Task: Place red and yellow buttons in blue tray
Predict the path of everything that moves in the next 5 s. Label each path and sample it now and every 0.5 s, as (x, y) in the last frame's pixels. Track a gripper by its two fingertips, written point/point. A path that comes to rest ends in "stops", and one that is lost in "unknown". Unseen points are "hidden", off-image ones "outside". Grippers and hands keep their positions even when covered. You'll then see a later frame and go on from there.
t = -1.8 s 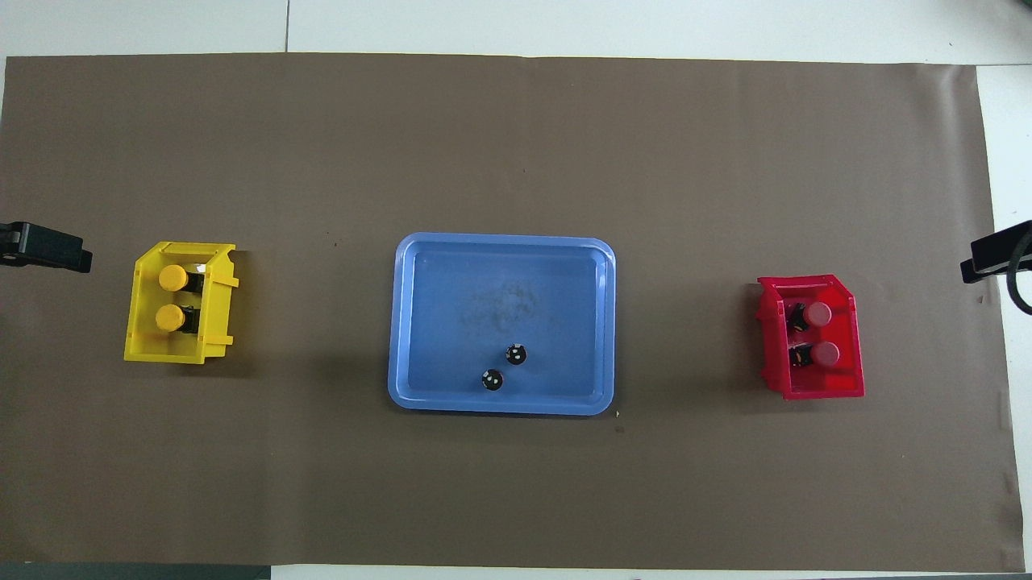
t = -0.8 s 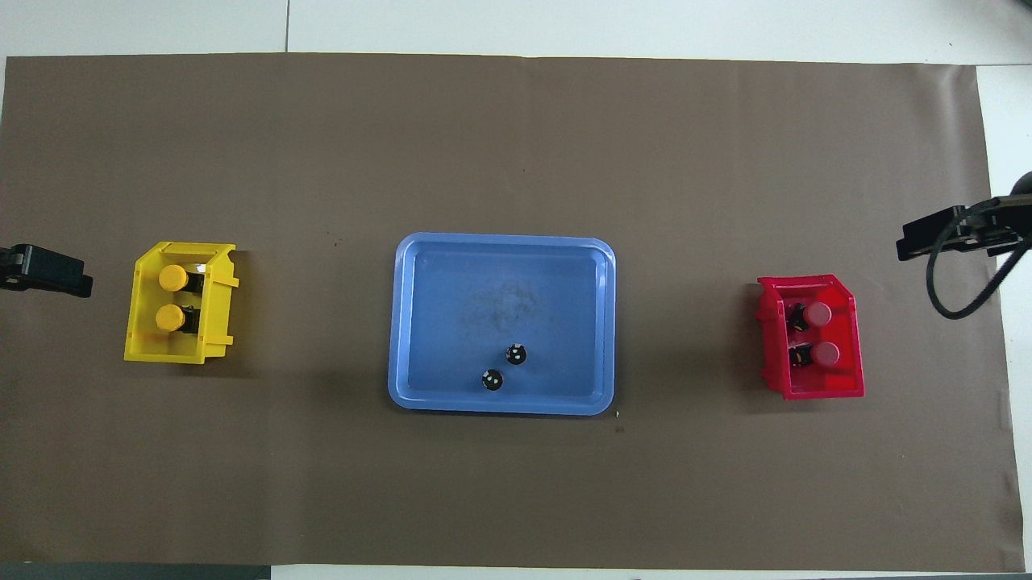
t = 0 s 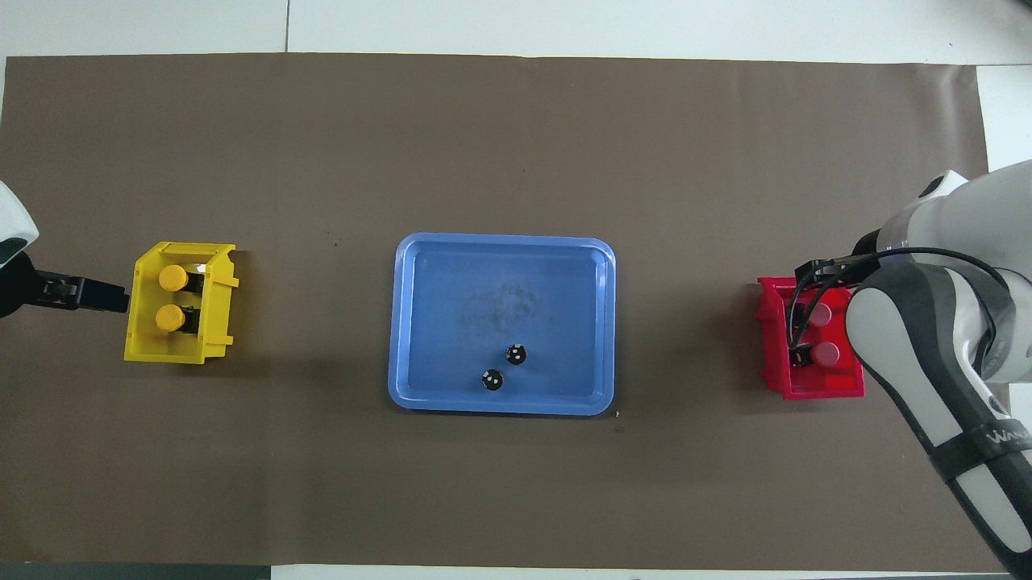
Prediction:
red button: (811, 314) (811, 314) (811, 314) (815, 303) (792, 246) (553, 267) hidden hidden (526, 288) stops
yellow button: (176, 319) (176, 319) (176, 319) (176, 319) (176, 319) (176, 319) (156, 319) (206, 310) (323, 304) (418, 304) (472, 302)
robot's left gripper: (116, 300)/(41, 293) (151, 299)/(85, 293) (173, 300)/(118, 297) (181, 310)/(128, 310) (187, 314)/(137, 318) (184, 314)/(147, 317) (176, 313)/(148, 315) (169, 294)/(134, 299) (347, 296)/(315, 303) (424, 291)/(395, 300) (479, 287)/(452, 294)
robot's right gripper: (847, 280)/(803, 283) (841, 298)/(800, 300) (829, 306)/(794, 308) (831, 303)/(804, 305) (803, 236)/(770, 239) (574, 255)/(542, 254) (526, 274)/(499, 273) (536, 283)/(509, 282) (555, 283)/(504, 280) (675, 226)/(608, 221) (868, 262)/(801, 261)

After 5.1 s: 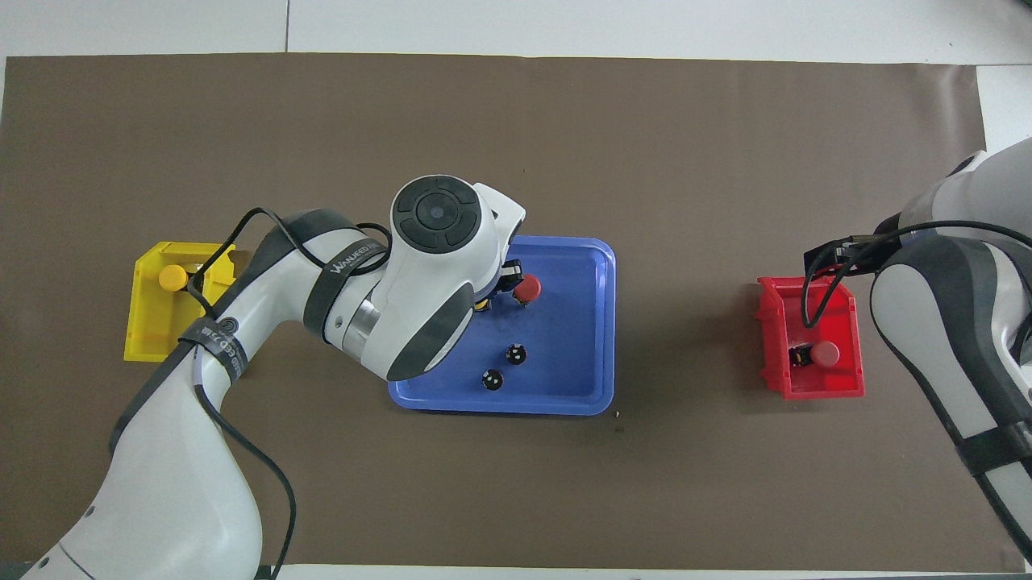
red button: (818, 354) (818, 354) (818, 354) (818, 354) (818, 354) (818, 354) hidden hidden hidden hidden (577, 287)
robot's left gripper: (486, 290)/(459, 296) (490, 289)/(464, 294) (486, 286)/(457, 292) (496, 275)/(434, 288) (296, 251)/(219, 257) (171, 255)/(97, 262) (176, 260)/(115, 267) (183, 264)/(136, 270) (185, 262)/(142, 268) (192, 264)/(151, 271) (186, 266)/(161, 270)
robot's right gripper: (876, 274)/(811, 273) (849, 322)/(806, 323) (846, 341)/(805, 344) (842, 347)/(805, 351) (840, 353)/(814, 356) (842, 326)/(815, 331) (709, 269)/(679, 269) (594, 283)/(567, 283) (597, 291)/(571, 292) (610, 283)/(555, 285) (766, 226)/(690, 222)

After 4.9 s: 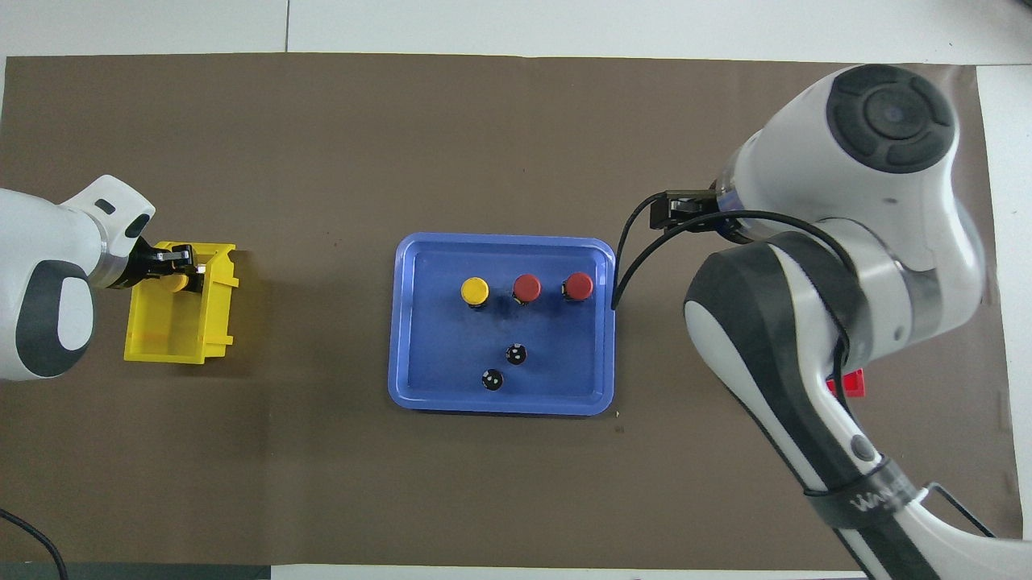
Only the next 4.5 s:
yellow button: (181, 279) (153, 281) (331, 298) (410, 298) (425, 294) (431, 292) stops
robot's left gripper: (187, 266)/(162, 270) (154, 261)/(123, 267) (346, 280)/(317, 288) (418, 280)/(392, 288) (435, 276)/(410, 283) (441, 276)/(417, 283) (442, 275)/(417, 282) stops
robot's right gripper: (749, 229)/(675, 225) (914, 253)/(824, 244) outside/(941, 268) (1026, 269)/(930, 265) stops

